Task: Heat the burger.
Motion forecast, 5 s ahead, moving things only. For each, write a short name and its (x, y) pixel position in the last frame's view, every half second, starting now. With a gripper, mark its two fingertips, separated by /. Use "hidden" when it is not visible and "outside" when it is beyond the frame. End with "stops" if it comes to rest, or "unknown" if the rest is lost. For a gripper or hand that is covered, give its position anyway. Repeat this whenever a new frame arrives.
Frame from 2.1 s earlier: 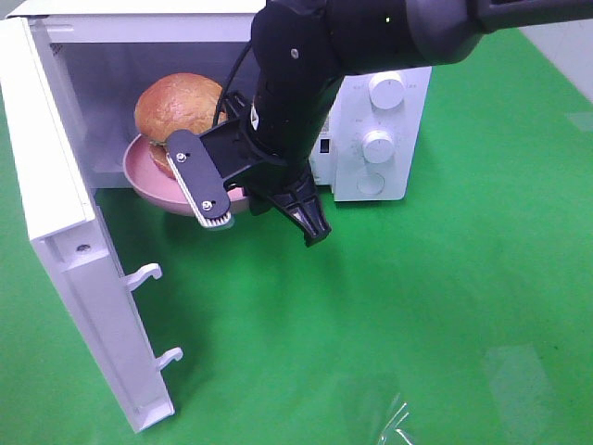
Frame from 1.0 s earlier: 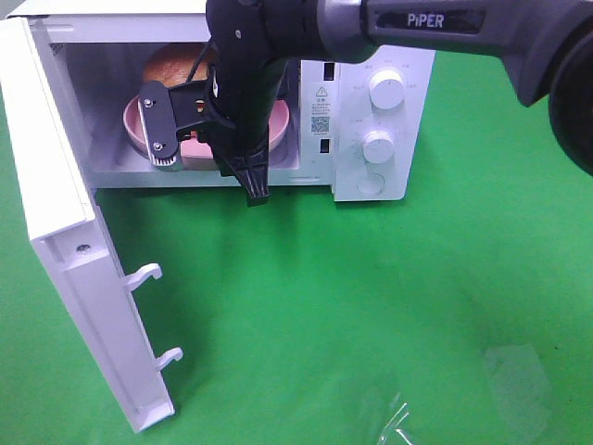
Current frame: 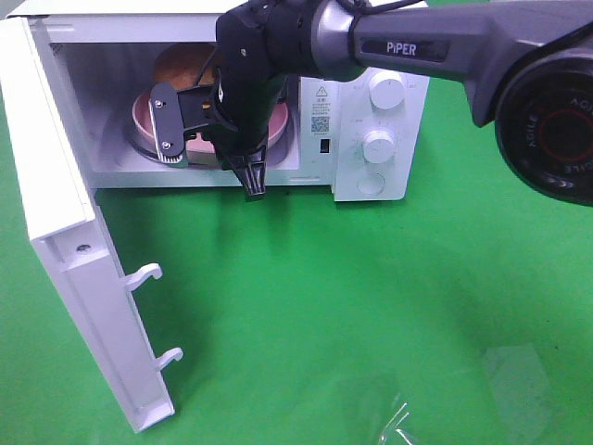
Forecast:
right gripper: (228, 153)/(227, 140) (223, 158)/(223, 136) (223, 164)/(224, 124) (233, 172)/(233, 119) (248, 168)/(250, 113) (272, 176)/(274, 119) (299, 182)/(321, 126) (363, 210)/(404, 151) (468, 251)/(513, 186) (567, 271)/(591, 209) outside

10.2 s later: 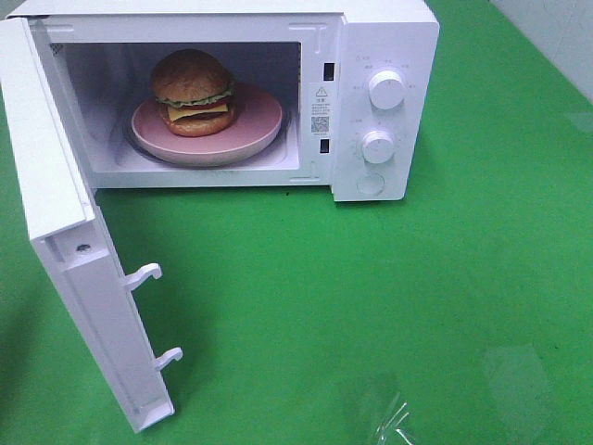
white microwave door: (72, 219) (72, 219) (92, 214) (139, 182) (177, 143) (182, 121) (183, 114) stops
left gripper: outside outside (44, 183)/(49, 192) (115, 165)/(120, 173) (185, 134)/(192, 140) (230, 99)/(238, 103) (270, 94)/(277, 96) (279, 103)/(287, 106) (324, 149)/(332, 154) (341, 249)/(349, 256) (280, 253)/(289, 261)

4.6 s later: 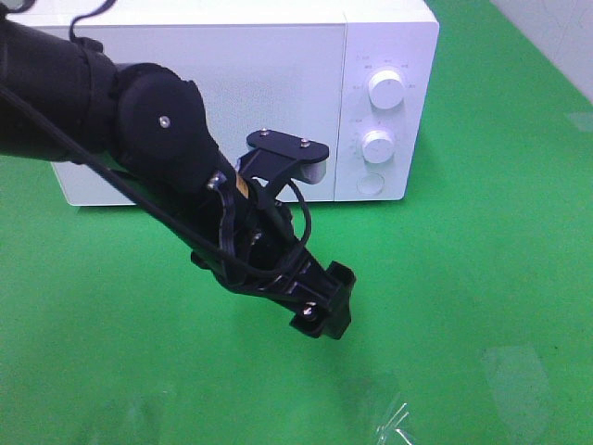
left gripper: (342, 272)/(350, 278) (265, 248)/(274, 256) (170, 236)/(179, 242) (49, 243)/(58, 241) outside outside outside outside outside outside outside

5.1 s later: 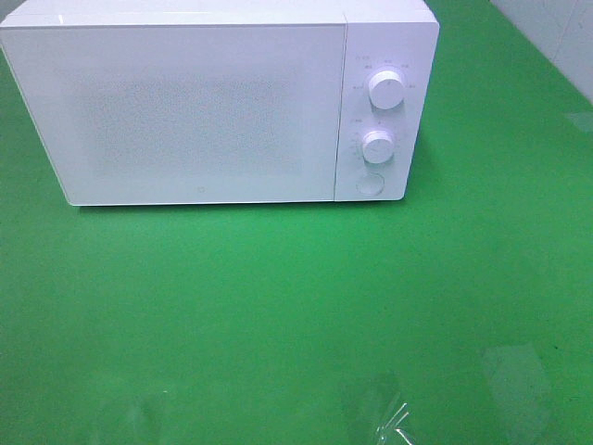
right gripper: outside outside outside outside outside outside (571, 140)/(591, 145) (534, 149)/(588, 154) (483, 172)/(563, 175) (414, 167)/(497, 169) (388, 158)/(466, 160)

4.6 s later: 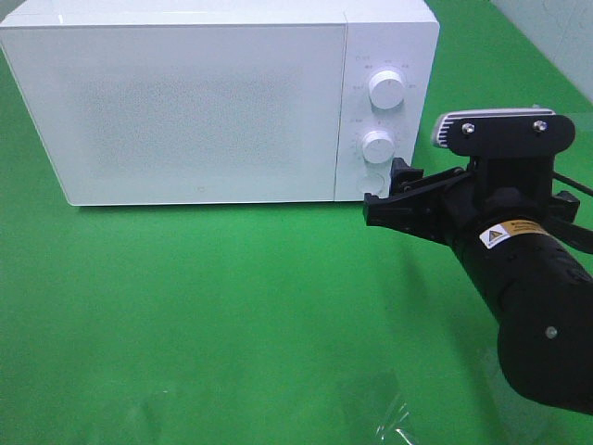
right gripper: (399, 165)/(482, 167) (385, 156)/(461, 158) (368, 150)/(439, 151) (341, 152)/(410, 152) (341, 149)/(409, 149) (342, 147)/(408, 147) (353, 146)/(400, 146) (362, 143)/(394, 148) (364, 140)/(394, 152) (373, 132)/(384, 161) (381, 131)/(376, 162)

